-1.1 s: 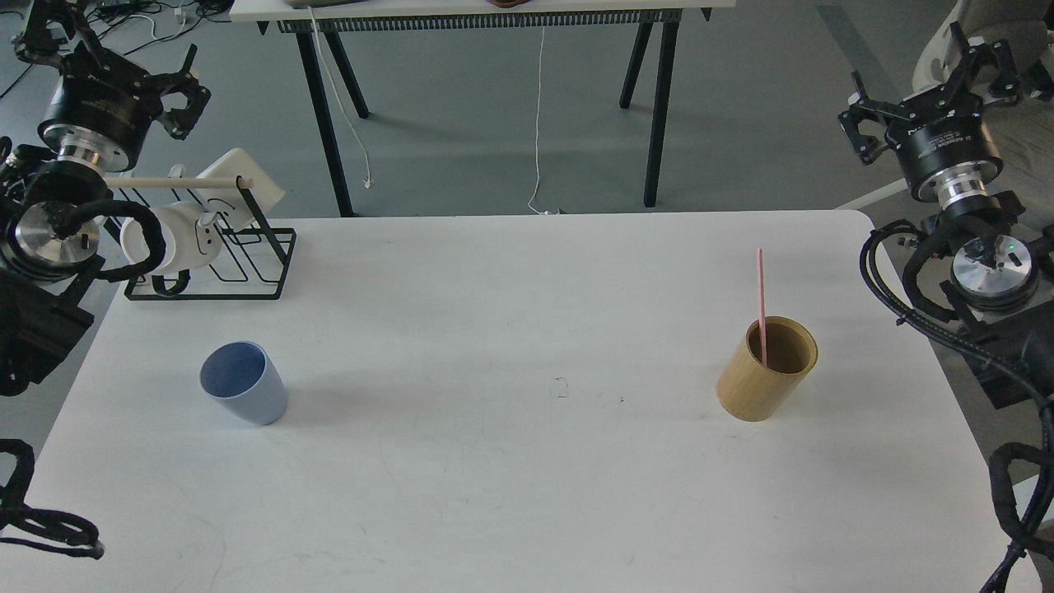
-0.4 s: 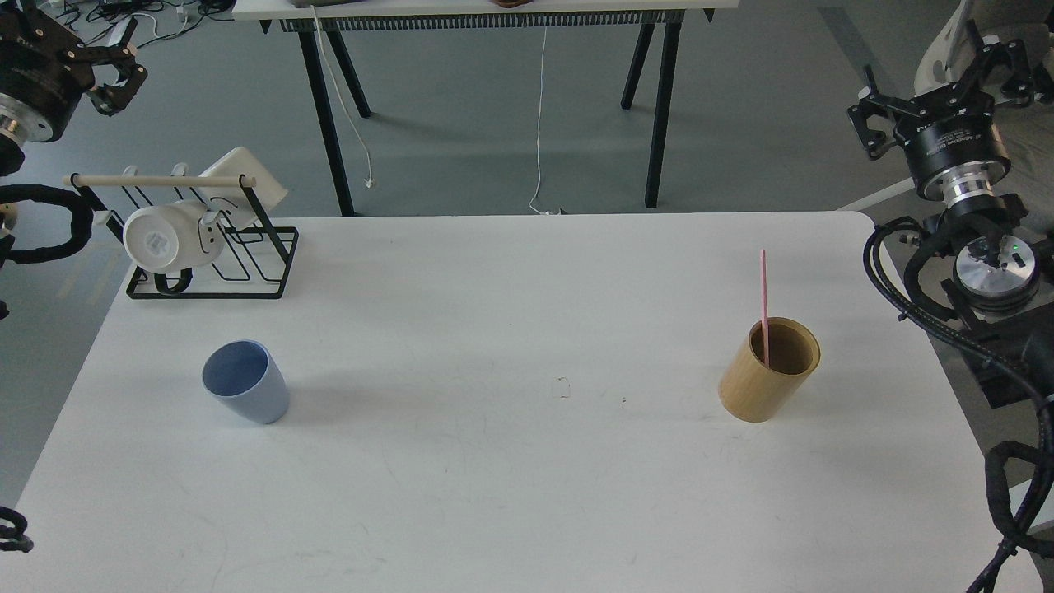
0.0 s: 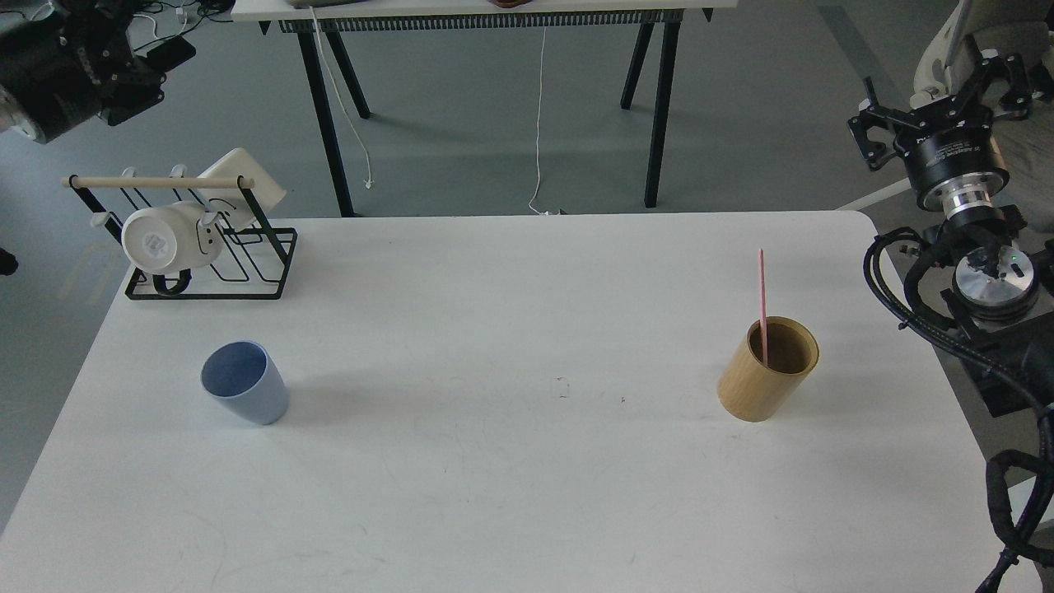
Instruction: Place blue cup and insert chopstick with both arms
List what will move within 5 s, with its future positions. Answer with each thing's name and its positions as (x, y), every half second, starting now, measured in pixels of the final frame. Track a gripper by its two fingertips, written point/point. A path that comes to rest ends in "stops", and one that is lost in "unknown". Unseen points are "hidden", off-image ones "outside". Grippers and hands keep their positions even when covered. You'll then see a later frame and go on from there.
blue cup: (245, 382) (245, 382) (245, 382) (247, 379) (254, 369) (401, 311) (611, 387) (595, 398) (587, 409) stops
robot's left gripper: outside/(190, 53) (234, 265)/(179, 259) (233, 357)/(191, 332) (228, 362)/(215, 355) (225, 336)/(225, 336) (376, 253)/(376, 253) (603, 354)/(602, 353) (582, 360)/(580, 358) (574, 371)/(570, 366) (585, 375)/(566, 350) (536, 166)/(482, 156)
robot's right gripper: (964, 35)/(871, 74) (967, 37)/(874, 75) (973, 35)/(879, 74) (978, 33)/(882, 70) (991, 39)/(894, 74) (1030, 43)/(930, 77) outside outside outside/(867, 11) outside/(865, 22) outside

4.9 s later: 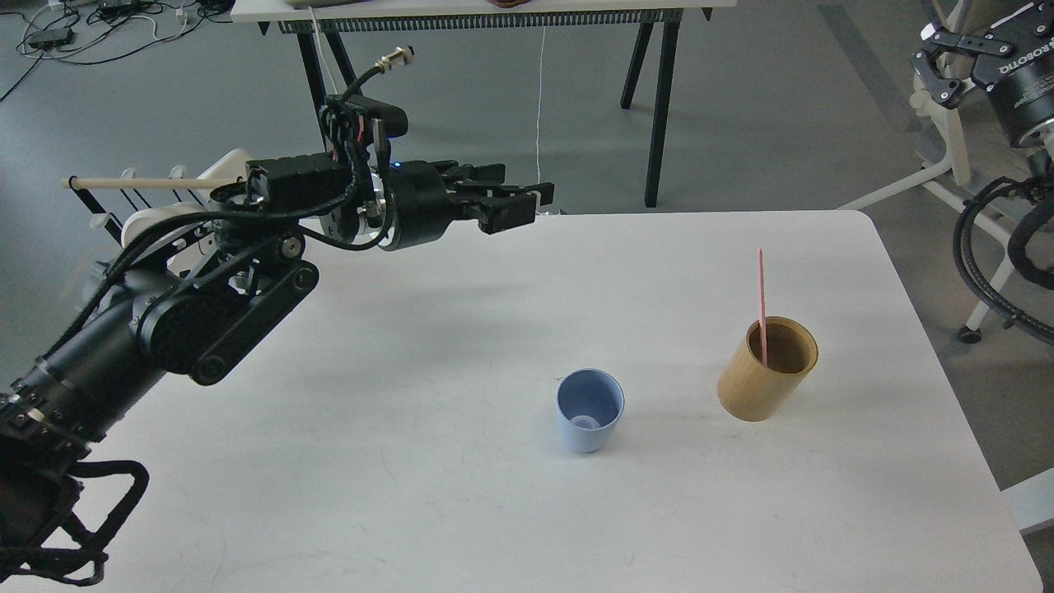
pink chopstick: (764, 326) (764, 326) (764, 326) (765, 326) (768, 325) (769, 324) (729, 250) (688, 175) (628, 250) (620, 305) (606, 341)
robot's left gripper: (547, 192)/(493, 171) outside/(390, 43) outside/(216, 51) (137, 16)/(225, 65) (147, 21)/(232, 71) (143, 21)/(228, 72) (136, 18)/(222, 69) (141, 20)/(226, 71) (135, 17)/(221, 68) stops
robot's right gripper: outside outside/(874, 56) (821, 117)/(862, 132) (768, 287)/(803, 280) (749, 294)/(771, 287) (757, 287)/(758, 287) (795, 231)/(796, 231) (722, 95)/(722, 95) (617, 227)/(618, 227) (613, 265)/(613, 265) (595, 295)/(612, 289)

